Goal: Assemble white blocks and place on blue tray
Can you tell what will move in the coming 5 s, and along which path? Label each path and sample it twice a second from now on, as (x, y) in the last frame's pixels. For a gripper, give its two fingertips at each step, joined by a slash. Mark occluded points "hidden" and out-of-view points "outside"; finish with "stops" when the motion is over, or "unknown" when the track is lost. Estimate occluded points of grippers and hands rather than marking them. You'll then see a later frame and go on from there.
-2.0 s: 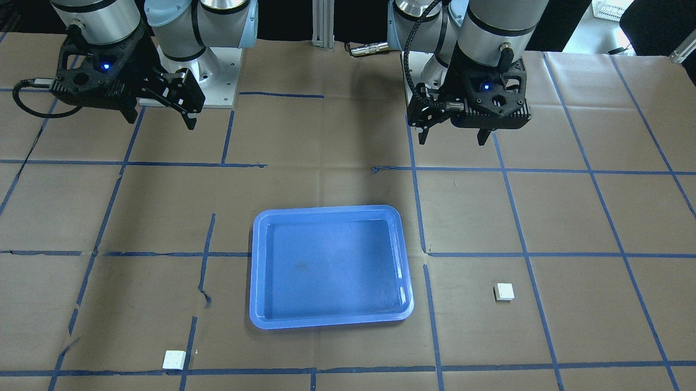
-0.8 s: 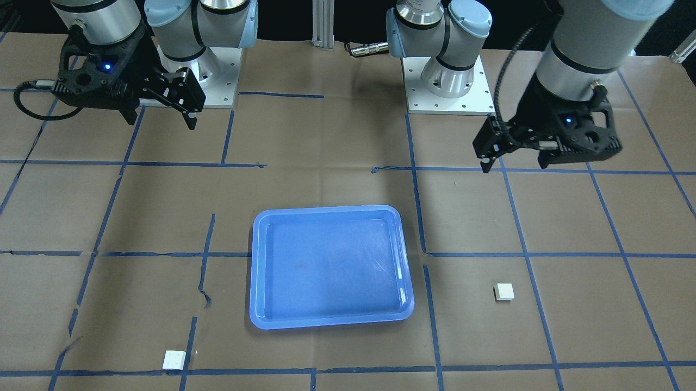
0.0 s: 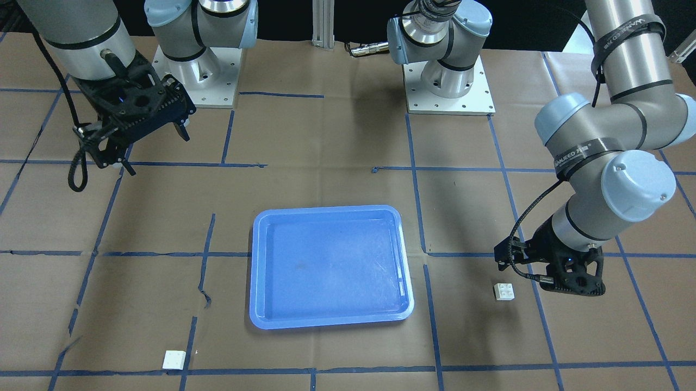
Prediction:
white block: (503, 291) (504, 292) (505, 293) hidden hidden hidden (353, 264) (339, 257) stops
robot's left gripper: (547, 269)/(503, 263) (527, 291)/(488, 285) (518, 295)/(486, 289) (511, 296)/(495, 292) (467, 298)/(452, 289) (384, 283)/(378, 268) (345, 267)/(343, 253) (334, 263)/(332, 248) (335, 268)/(332, 241) (348, 253)/(340, 213) (390, 207)/(373, 165)
robot's right gripper: (185, 140)/(135, 169) (165, 176)/(139, 223) (132, 247)/(115, 304) (136, 291)/(121, 351) (150, 304)/(139, 358) (165, 316)/(153, 367) (174, 329)/(163, 378) (177, 330)/(168, 377) (180, 337)/(174, 370) (180, 344)/(176, 364) (170, 347)/(166, 366)

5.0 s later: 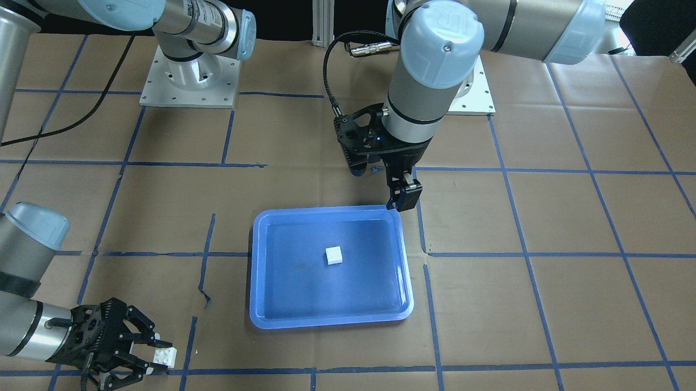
white block: (164, 356) (168, 329) (205, 297) (269, 271) (302, 264) (311, 262) (316, 258) stops
robot's left gripper: (390, 207)/(373, 165) (444, 189)/(411, 152) (479, 173)/(431, 150) (490, 154)/(438, 150) (502, 143)/(452, 150) (502, 143)/(452, 151) (504, 136)/(454, 145) (504, 141)/(454, 149) (511, 142)/(461, 151) stops
robot's right gripper: (170, 347)/(166, 366) (168, 326)/(162, 346) (211, 281)/(207, 298) (279, 263)/(275, 278) (311, 256)/(309, 270) (318, 256)/(316, 270) (321, 251)/(320, 264) stops

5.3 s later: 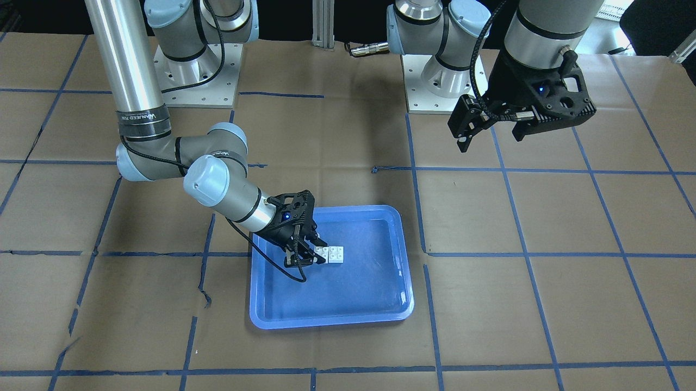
robot's left gripper: (513, 138)/(463, 148) (511, 140)/(461, 150) (505, 142)/(455, 150) (491, 145)/(444, 151) (491, 145)/(444, 152) (492, 146)/(444, 152) (492, 144)/(445, 150) (489, 140)/(441, 145) (486, 134)/(439, 140) (479, 136)/(433, 141) (484, 142)/(437, 147)
robot's right gripper: (325, 247)/(323, 261) (325, 245)/(323, 262) (325, 244)/(323, 264) (323, 240)/(319, 269) (310, 240)/(298, 276) (275, 235)/(253, 273) (228, 212)/(198, 252) (176, 179)/(126, 209) (159, 154)/(99, 161) (167, 139)/(107, 137) (189, 145)/(132, 144)

